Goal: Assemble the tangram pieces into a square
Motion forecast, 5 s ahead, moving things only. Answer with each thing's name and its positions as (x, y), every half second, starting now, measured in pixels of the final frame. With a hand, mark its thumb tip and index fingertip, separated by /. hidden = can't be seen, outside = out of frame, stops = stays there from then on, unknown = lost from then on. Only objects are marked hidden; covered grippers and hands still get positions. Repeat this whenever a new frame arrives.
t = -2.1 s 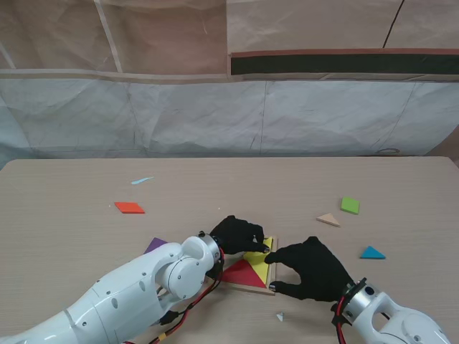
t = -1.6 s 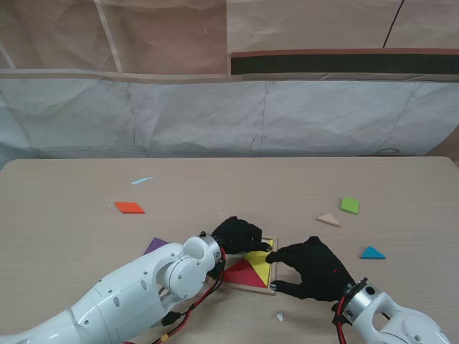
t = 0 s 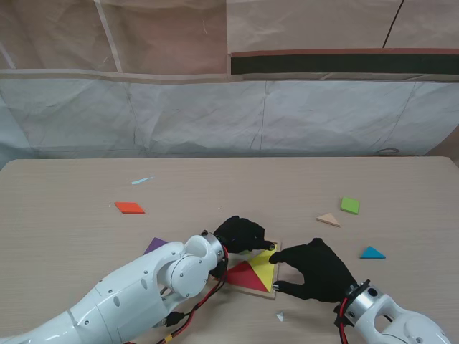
purple triangle: (158, 247) hidden (158, 247) (158, 247) (157, 248) (156, 249) (155, 250) (154, 247) (160, 244) (187, 235) (221, 234)
left hand: (273, 247)/(263, 239) (257, 227)/(251, 218) (188, 232)/(195, 204) (163, 252)/(172, 220) (153, 259)/(163, 228) (152, 260)/(161, 235) (151, 260)/(159, 240) (152, 256)/(164, 238) (158, 253)/(165, 237) (188, 243)/(190, 229) (221, 243)/(224, 228)

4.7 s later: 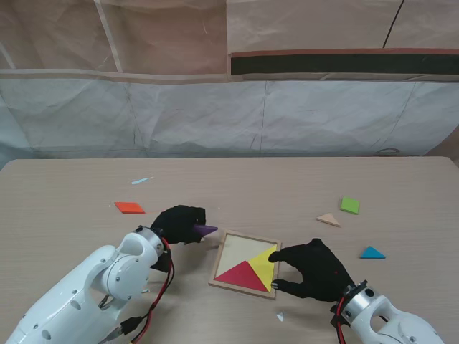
purple triangle: (200, 231) (232, 236) (236, 239) (234, 243) (234, 243) (233, 243) (232, 243) (233, 243) (233, 243) (232, 242) (229, 242)
left hand: (202, 239)/(203, 224) (232, 245)/(235, 229) (239, 247)/(241, 231) (241, 251)/(240, 235) (247, 248)/(240, 234) (246, 245)/(239, 231) (243, 246)/(239, 228) (244, 251)/(247, 222) (242, 250)/(249, 221) (238, 249)/(243, 231) (236, 247)/(239, 230)

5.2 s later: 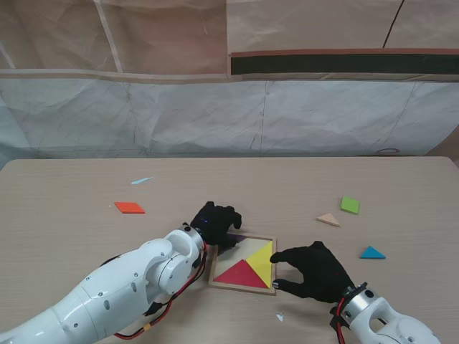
orange parallelogram: (130, 208) (130, 208) hidden (130, 208) (130, 208) (129, 211) (128, 214) (127, 217) (130, 219) (140, 224) (164, 224)
left hand: (235, 244)/(238, 228) (234, 223)/(237, 201) (179, 216)/(192, 186) (148, 213)/(163, 184) (129, 218)/(142, 194) (125, 221)/(137, 201) (124, 223)/(134, 205) (123, 225)/(132, 210) (127, 227)/(135, 214) (141, 232)/(144, 217) (166, 232)/(170, 217)

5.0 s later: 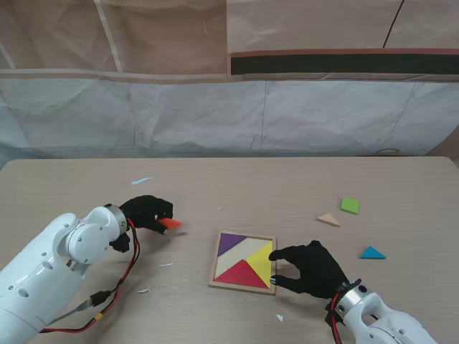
orange parallelogram: (164, 224) (196, 227) (225, 231) (240, 236) (243, 243) (243, 246) (243, 246) (243, 246) (244, 245) (246, 244) (247, 241)
left hand: (166, 232)/(170, 217) (199, 236)/(203, 220) (229, 239)/(232, 224) (246, 243)/(248, 229) (250, 250)/(251, 236) (250, 248)/(249, 237) (247, 243)/(248, 233) (238, 241)/(243, 228) (232, 250)/(240, 231) (231, 249)/(243, 234) (232, 240)/(246, 232)

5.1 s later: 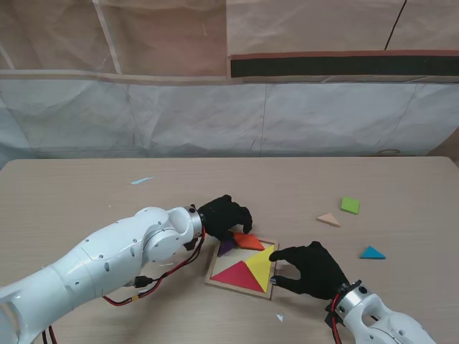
left hand: (232, 239)/(247, 232) (233, 237)/(247, 232) (236, 250)/(248, 234) (236, 247)/(249, 235) (238, 245)/(250, 239) (241, 244)/(252, 243) (244, 248)/(256, 249) (242, 249)/(257, 241) (242, 248)/(255, 241) (245, 249)/(255, 241) (249, 248)/(258, 241)

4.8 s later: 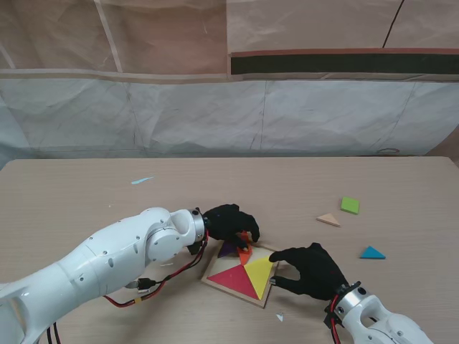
orange parallelogram: (245, 248) (248, 249) (250, 250) (250, 250) (249, 250) (243, 251) (242, 252) (244, 253) (245, 255) stops
left hand: (246, 249)/(255, 241) (251, 249)/(259, 243) (252, 252)/(258, 246) (252, 254)/(260, 245) (252, 256)/(259, 248) (249, 257)/(258, 249) (242, 256)/(253, 245) (233, 255)/(246, 241) (235, 250)/(255, 244) (238, 251)/(259, 248) (239, 254)/(258, 251)

